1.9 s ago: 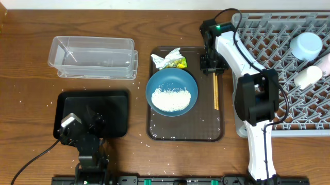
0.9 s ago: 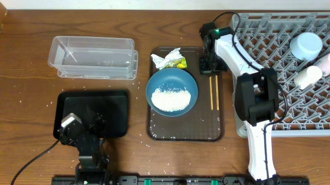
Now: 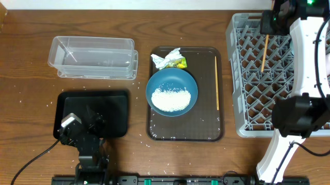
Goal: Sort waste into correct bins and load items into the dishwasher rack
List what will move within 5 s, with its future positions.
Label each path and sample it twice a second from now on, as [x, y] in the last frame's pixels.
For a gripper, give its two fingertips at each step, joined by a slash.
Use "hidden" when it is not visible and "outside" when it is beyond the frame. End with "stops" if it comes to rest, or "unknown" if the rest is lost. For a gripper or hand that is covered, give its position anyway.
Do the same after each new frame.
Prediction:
wooden chopstick: [268, 35] [249, 46] [242, 57] stops
wooden chopstick: [217, 83] [217, 83] [217, 83] [217, 83] [217, 83] [217, 83] [217, 84] [220, 70] [227, 48] hidden hidden
robot's right gripper: [266, 29]/[266, 29] [246, 40]/[249, 40] [236, 45]/[246, 46] [238, 39]/[246, 40] [210, 52]/[222, 51] [207, 75]/[218, 74] [211, 80]/[216, 80] [214, 74]/[214, 74] [252, 29]/[252, 29] [246, 32]/[257, 31] [231, 39]/[250, 40]

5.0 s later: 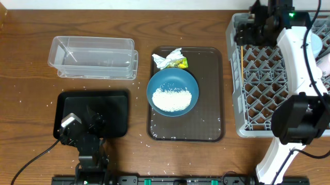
robot's left gripper: [67, 123]/[88, 106] [67, 123]/[88, 106] [67, 123]/[88, 106] [64, 125]/[86, 108] [69, 116]/[90, 101] [92, 92]/[113, 90] [111, 78]/[134, 69] [160, 86]/[185, 90] [180, 90]/[202, 101] [185, 93]/[203, 103] [187, 97]/[199, 103]
robot's right gripper: [231, 39]/[250, 40] [188, 51]/[210, 47] [182, 43]/[206, 38] [202, 33]/[227, 34] [248, 26]/[271, 36] [250, 26]/[274, 36] stops

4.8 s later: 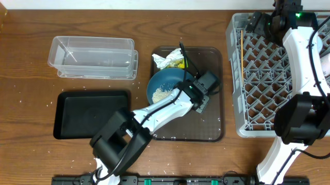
blue plate: [173, 92] [173, 92] [172, 91] [171, 88] [160, 80] [131, 82] [112, 89] [107, 92] [104, 94] [98, 94] [91, 93]
white rice: [172, 100] [172, 100] [170, 98] [168, 96] hidden [113, 98] [109, 101] [103, 106] [98, 111] [98, 113] [101, 115]
robot's left gripper: [186, 95]/[200, 102] [187, 98]/[198, 103] [193, 100]/[195, 101] [193, 98]/[194, 99] [190, 89]/[191, 89] [148, 74]/[148, 74] [128, 73]/[128, 72] [115, 73]/[115, 72] [104, 74]/[104, 73] [96, 76]/[96, 75] [88, 74]/[88, 74]

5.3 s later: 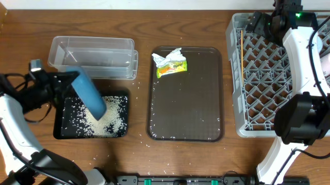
blue plate: [87, 93] [98, 93] [141, 89] [184, 84] [190, 100] [192, 108] stops
yellow-green snack wrapper: [172, 68] [172, 68] [172, 68] [172, 68] [172, 68] [172, 68] [172, 68] [173, 69] [176, 72] [178, 75] [178, 75]
robot's left gripper: [78, 75]/[77, 74] [92, 75]/[92, 74] [160, 74]/[161, 74] [201, 94]/[202, 94] [209, 111]/[210, 111] [205, 110]/[215, 115] [179, 56]/[190, 60] [166, 66]/[176, 69] [167, 66]/[174, 69] [164, 55]/[173, 58] [163, 62]/[169, 64]

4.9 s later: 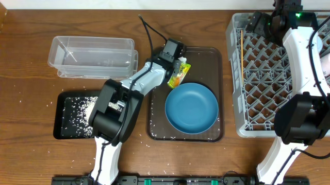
blue plate: [192, 108] [192, 108] [192, 108] [192, 108] [192, 108] [192, 110] [194, 115] stops
crumpled white napkin: [172, 61] [170, 56] hidden hidden [96, 58] [96, 58] [96, 58] [96, 58] [96, 58] hidden hidden
yellow-green snack wrapper: [178, 75] [177, 75] [177, 77] [177, 77] [177, 77] [178, 78] [179, 79] [180, 76] [165, 55] [120, 54] [111, 60]
robot's left gripper: [163, 61]/[172, 64] [164, 56]/[165, 56] [122, 35]/[122, 34] [101, 49]/[107, 44] [165, 57]/[175, 59] [178, 74]/[188, 80] [178, 81]/[186, 85] [182, 81]/[182, 81] [172, 51]/[172, 52] [111, 38]/[112, 37] [98, 48]/[106, 35]

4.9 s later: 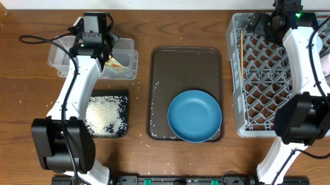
blue plate: [195, 116] [195, 116] [195, 116] [195, 116] [195, 116] [195, 116] [196, 114] [197, 73] [250, 22] [255, 21] [260, 20]
robot's left gripper: [100, 47]/[108, 35] [40, 69]/[45, 49] [20, 107]/[21, 81] stops
robot's right gripper: [250, 26]/[274, 37] [250, 26]/[274, 37] [247, 25]/[269, 37] [193, 59]/[214, 63] [154, 119]/[177, 110] [166, 124]/[179, 119] [171, 119]/[171, 119] [175, 75]/[175, 75] [238, 17]/[238, 17] [249, 20]/[249, 20] [258, 24]/[258, 24]

